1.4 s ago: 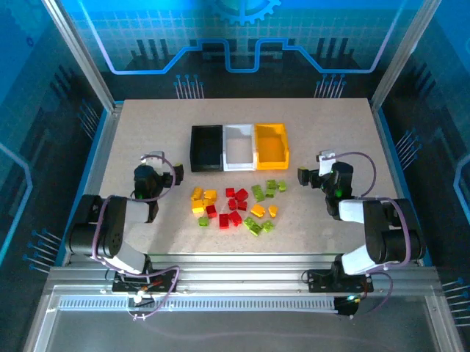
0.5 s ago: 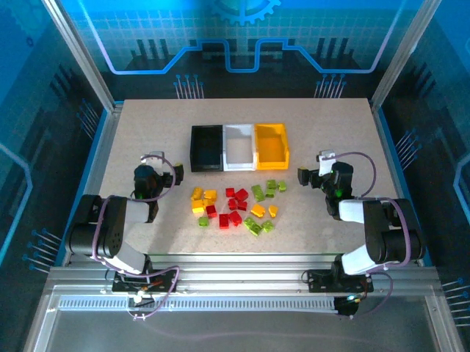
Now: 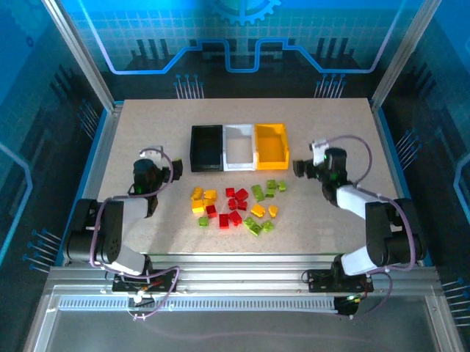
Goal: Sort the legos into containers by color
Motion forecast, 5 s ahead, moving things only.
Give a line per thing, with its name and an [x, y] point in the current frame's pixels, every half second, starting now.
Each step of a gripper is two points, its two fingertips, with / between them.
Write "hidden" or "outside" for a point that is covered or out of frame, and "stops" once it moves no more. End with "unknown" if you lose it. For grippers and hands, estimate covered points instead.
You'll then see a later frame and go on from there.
small yellow lego brick: [272, 210] [272, 210] [272, 210] [272, 210] hidden hidden hidden hidden hidden [237, 152] [237, 149]
robot's left gripper: [151, 160]/[176, 160] [140, 142]/[165, 135] [124, 148]/[140, 130] [144, 151]/[160, 135] [186, 174]/[205, 165] [190, 187]/[210, 179] [191, 188]/[211, 180] [190, 189]/[210, 181] [187, 193]/[207, 184] [186, 195]/[207, 186] [188, 197]/[208, 188]
robot's right gripper: [298, 161]/[322, 156] [300, 141]/[327, 141] [326, 155]/[349, 167] [292, 154]/[316, 158] [263, 197]/[280, 192] [270, 212]/[282, 210] [271, 211]/[279, 209] [262, 192]/[269, 190] [232, 157]/[238, 155] [231, 149]/[245, 146] [245, 157]/[262, 154]

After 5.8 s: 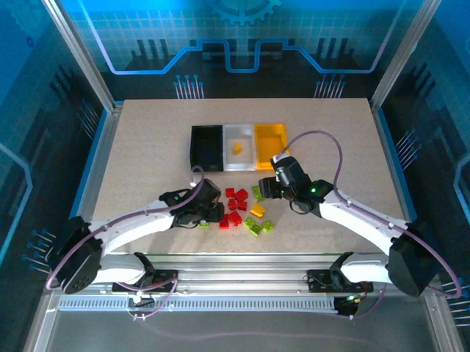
robot's left gripper: [202, 212]/[219, 212] [205, 210]/[219, 210] [207, 210]/[218, 210] [209, 208]/[217, 208] [221, 183]/[229, 184] [203, 151]/[211, 149] [201, 146]/[217, 142] [210, 156]/[235, 151] [208, 178]/[232, 173] [203, 182]/[227, 178] [192, 194]/[216, 189]
robot's right gripper: [264, 183]/[282, 180] [268, 184]/[286, 180] [269, 184]/[287, 181] [274, 180]/[292, 178] [281, 177]/[300, 177] [281, 178]/[301, 178] [281, 181]/[301, 181] [279, 191]/[294, 191] [277, 184]/[287, 184] [279, 181]/[284, 181] [271, 146]/[276, 146]

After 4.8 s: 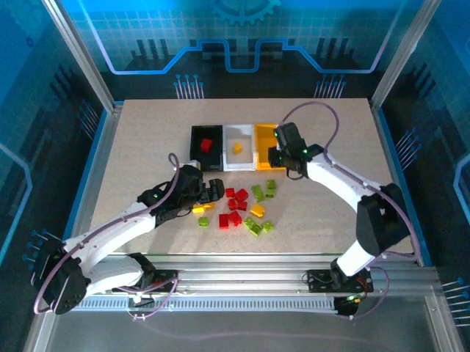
green lego brick: [270, 193] [270, 193] [270, 193] [270, 193] hidden hidden hidden [272, 153] hidden hidden hidden
robot's left gripper: [195, 191]/[219, 186] [188, 196]/[213, 190] [186, 196]/[210, 190] [184, 199]/[209, 193] [184, 200]/[208, 194] [185, 201]/[209, 194] [186, 202]/[210, 196] stops
robot's right gripper: [273, 156]/[278, 156] [266, 145]/[278, 145] [263, 171]/[282, 170] [262, 188]/[278, 187] [266, 191]/[276, 191] [269, 180]/[277, 179] [269, 148]/[277, 149] [269, 149]/[285, 150] [265, 181]/[282, 179] [268, 185]/[276, 183] [268, 162]/[275, 161]

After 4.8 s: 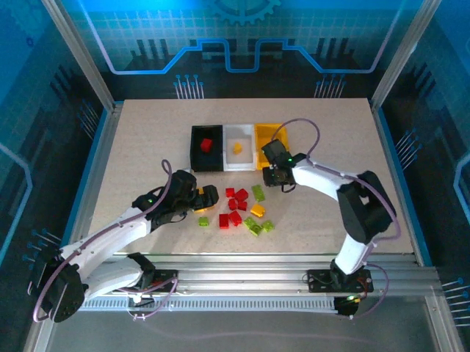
yellow lego brick: hidden hidden [210, 194] hidden hidden hidden hidden hidden hidden [242, 155] [242, 155]
robot's left gripper: [189, 200]/[213, 194] [188, 200]/[212, 194] [185, 200]/[209, 193] [194, 196]/[213, 193] [203, 195]/[219, 194] [207, 196]/[218, 196] [217, 180]/[227, 180] [238, 146]/[249, 145] [233, 144]/[254, 143] [227, 176]/[248, 176] [226, 190]/[239, 190]
robot's right gripper: [270, 179]/[277, 178] [268, 145]/[276, 145] [266, 147]/[281, 146] [266, 177]/[281, 175] [268, 175]/[283, 173] [269, 174]/[285, 173] [271, 174]/[286, 173] [275, 175]/[291, 174] [275, 175]/[292, 175] [275, 177]/[292, 177] [277, 181]/[294, 180]

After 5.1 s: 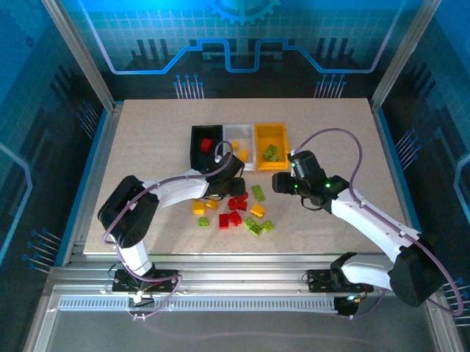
red lego brick: [230, 192] hidden hidden hidden hidden [209, 158] hidden [206, 159] stops
robot's left gripper: [226, 189]/[239, 189] [220, 189]/[238, 187] [219, 191]/[234, 190] [221, 190]/[230, 189] [204, 148]/[212, 145] [200, 150]/[217, 145] [206, 160]/[231, 155] [195, 179]/[220, 174] [186, 179]/[211, 171] [184, 181]/[209, 174] [183, 183]/[208, 175]
robot's right gripper: [277, 180]/[294, 180] [277, 181]/[294, 181] [278, 181]/[294, 180] [278, 180]/[295, 180] [278, 181]/[295, 180] [275, 183]/[292, 183] [238, 195]/[255, 189] [236, 197]/[251, 191] [236, 195]/[247, 190] [241, 195]/[252, 191] [242, 193]/[251, 190]

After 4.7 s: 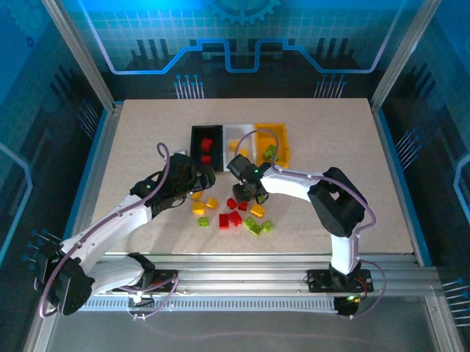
robot's left gripper: [184, 182]/[208, 174] [182, 186]/[207, 179] [182, 192]/[207, 185] [177, 191]/[201, 183] [174, 194]/[199, 186] [180, 198]/[202, 192] [189, 194]/[204, 191] [194, 194]/[202, 193] [225, 150]/[234, 149] [235, 144]/[248, 142] [224, 154]/[249, 152]
robot's right gripper: [241, 196]/[252, 191] [240, 180]/[250, 177] [234, 151]/[243, 149] [213, 155]/[222, 152] [201, 149]/[215, 144] [218, 159]/[233, 154] [233, 175]/[248, 170] [238, 173]/[253, 169] [257, 172]/[273, 170] [265, 179]/[282, 177] [258, 194]/[275, 192]

